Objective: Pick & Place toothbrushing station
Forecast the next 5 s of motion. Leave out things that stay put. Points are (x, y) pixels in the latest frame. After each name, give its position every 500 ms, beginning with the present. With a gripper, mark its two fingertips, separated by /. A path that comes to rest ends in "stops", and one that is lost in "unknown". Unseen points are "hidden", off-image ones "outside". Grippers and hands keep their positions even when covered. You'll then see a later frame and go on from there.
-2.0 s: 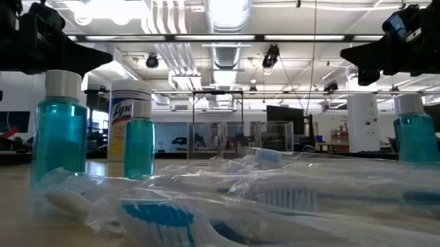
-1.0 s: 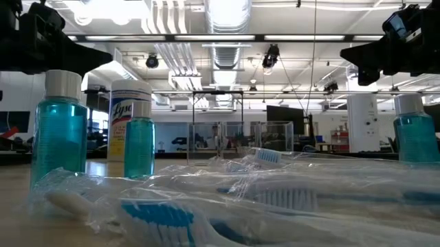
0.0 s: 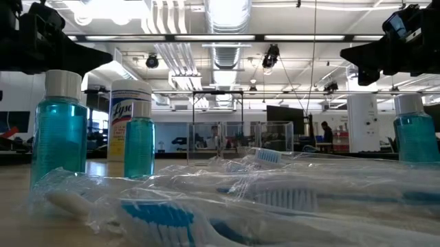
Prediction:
robot's left gripper: (109, 64)/(108, 63) (109, 64)/(108, 63) (109, 64)/(108, 63) (109, 64)/(108, 63) (109, 63)/(108, 62) (110, 42)/(109, 40) (148, 9)/(148, 9) (161, 34)/(163, 32) (154, 75)/(161, 67) (147, 87)/(155, 77) (144, 98)/(153, 90)

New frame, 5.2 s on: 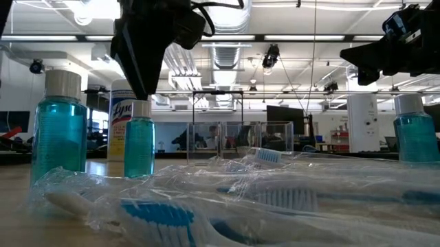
small teal mouthwash bottle: (140, 141) (140, 141) (140, 141) (140, 141) (140, 141) (158, 108) (147, 90) (135, 73) (132, 66) (158, 40) (190, 46)
robot's left gripper: (143, 101)/(151, 94) (142, 107)/(148, 100) (137, 114)/(142, 109) (142, 116)/(147, 111) (144, 115)/(146, 113) (161, 83)/(161, 78) (148, 23)/(148, 16) (117, 37)/(116, 29) (113, 65)/(112, 57) (147, 21)/(148, 14) (198, 22)/(199, 16)

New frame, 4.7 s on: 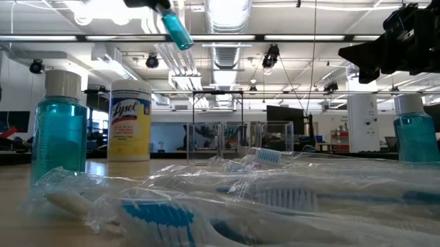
small teal mouthwash bottle: (175, 27) (204, 62) (229, 85) (237, 101) (236, 119) (234, 129) (233, 138) stops
robot's left gripper: (169, 16)/(170, 10) (216, 41)/(217, 37) (223, 72)/(225, 69) (232, 87)/(234, 85) (231, 103)/(232, 102) (230, 118)/(231, 118) (229, 125)/(231, 125) (229, 126)/(232, 126) (224, 121)/(228, 121) (210, 42)/(213, 35) (150, 13)/outside

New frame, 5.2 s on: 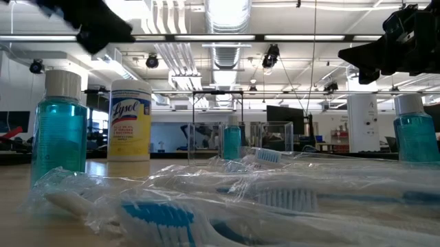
small teal mouthwash bottle: (416, 139) (416, 139) (416, 139) (416, 139) (416, 139) (416, 139) (416, 139) (416, 139) (416, 139) (416, 139) (388, 111)
robot's left gripper: (132, 38)/(130, 30) (117, 52)/(116, 51) (115, 52)/(115, 51) (114, 59)/(113, 58) (112, 65)/(111, 64) (109, 71)/(109, 71) (108, 74)/(107, 74) stops
robot's right gripper: (338, 55)/(338, 55) (338, 51)/(338, 51) (346, 49)/(346, 49) (354, 27)/(354, 28) (365, 28)/(366, 29) (388, 41)/(397, 49) (398, 64)/(408, 70) (406, 88)/(418, 90) (409, 105)/(420, 106) (413, 112)/(420, 112) (410, 101)/(411, 102)

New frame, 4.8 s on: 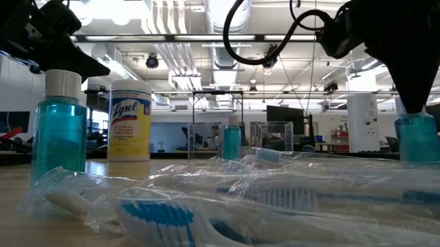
small teal mouthwash bottle: (417, 139) (345, 68) (325, 25) (325, 11) (333, 42) (316, 33) (285, 28) (252, 48) (240, 81) (236, 97) (238, 112)
robot's right gripper: (417, 112)/(419, 112) (351, 39)/(351, 45) (339, 11)/(339, 16) (344, 2)/(341, 11) (351, 35)/(348, 42) (333, 17)/(331, 24) (300, 14)/(299, 19) (255, 31)/(252, 33) (246, 65)/(242, 66) (243, 80)/(238, 81) (243, 96)/(238, 96)

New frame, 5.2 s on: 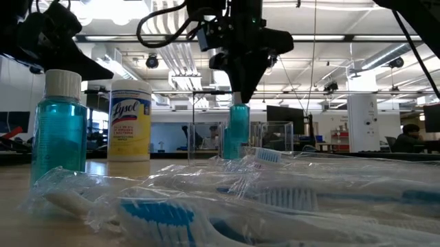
small teal mouthwash bottle: (239, 119) (232, 127) (234, 138) (232, 138) stops
robot's left gripper: (110, 80)/(110, 80) (110, 82)/(109, 81) (110, 82)/(109, 81) (110, 82)/(109, 81) (110, 82)/(109, 81) (110, 82)/(109, 81) (109, 83)/(109, 82) (111, 80)/(110, 80) (111, 79)/(111, 78) (113, 73)/(113, 73) (115, 65)/(115, 65)
robot's right gripper: (244, 101)/(239, 101) (238, 110)/(234, 111) (237, 123)/(234, 123) (230, 119)/(226, 120) (231, 114)/(226, 116) (221, 35)/(217, 42) outside (319, 10)/(319, 10) (336, 33)/(336, 33) (336, 40)/(336, 40) (336, 39)/(336, 39)

